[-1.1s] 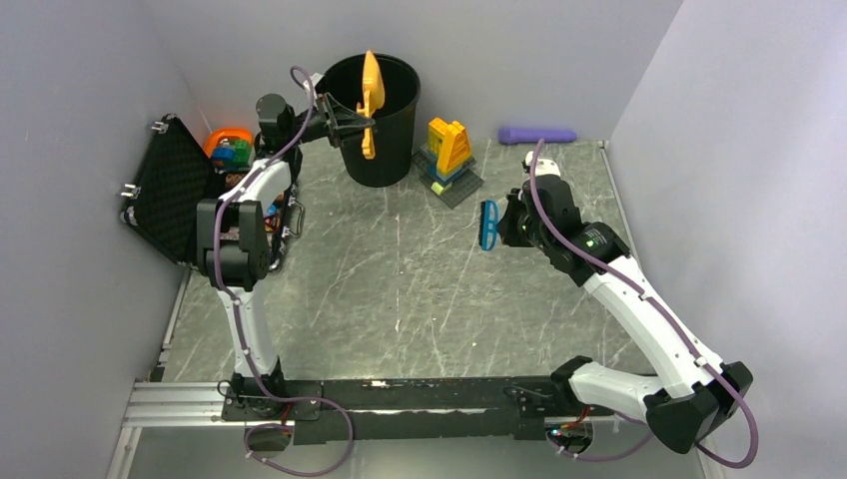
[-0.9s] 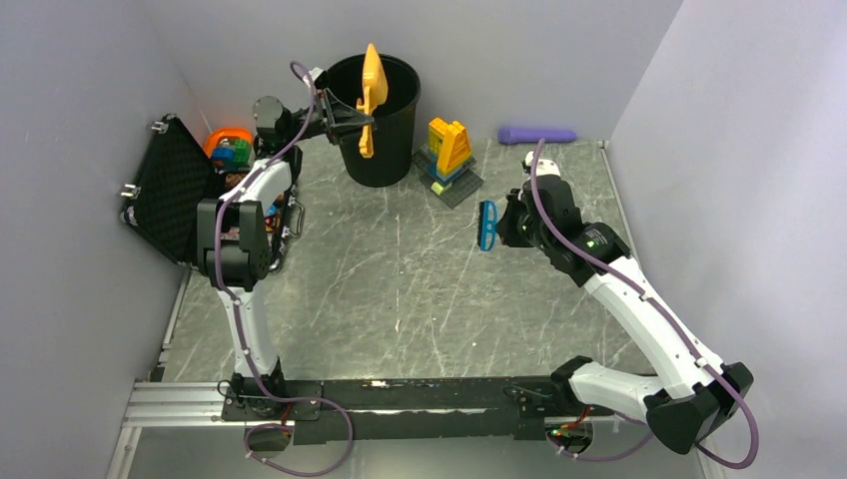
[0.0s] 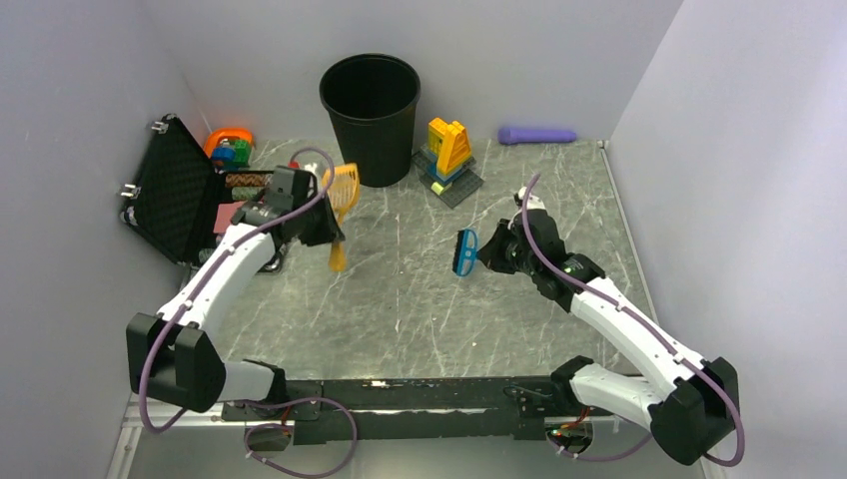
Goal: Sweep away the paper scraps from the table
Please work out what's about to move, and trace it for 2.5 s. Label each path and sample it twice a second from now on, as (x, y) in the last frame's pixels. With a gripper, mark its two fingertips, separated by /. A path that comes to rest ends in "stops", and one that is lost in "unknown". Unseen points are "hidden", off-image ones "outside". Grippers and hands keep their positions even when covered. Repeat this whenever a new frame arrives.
orange slotted scoop: (341, 206) (342, 229) (353, 236) (365, 240) stops
blue hand brush: (468, 253) (457, 251) (443, 255) stops
robot's left gripper: (339, 238)/(343, 237) (332, 261)/(336, 260) (344, 262)/(349, 262) (342, 261)/(376, 263) (328, 229)/(367, 232) (298, 256)/(338, 254)
robot's right gripper: (480, 253)/(482, 253) (475, 250)/(476, 251) (461, 243)/(484, 259) (489, 235)/(519, 247) (498, 219)/(529, 224) (529, 232)/(564, 236)

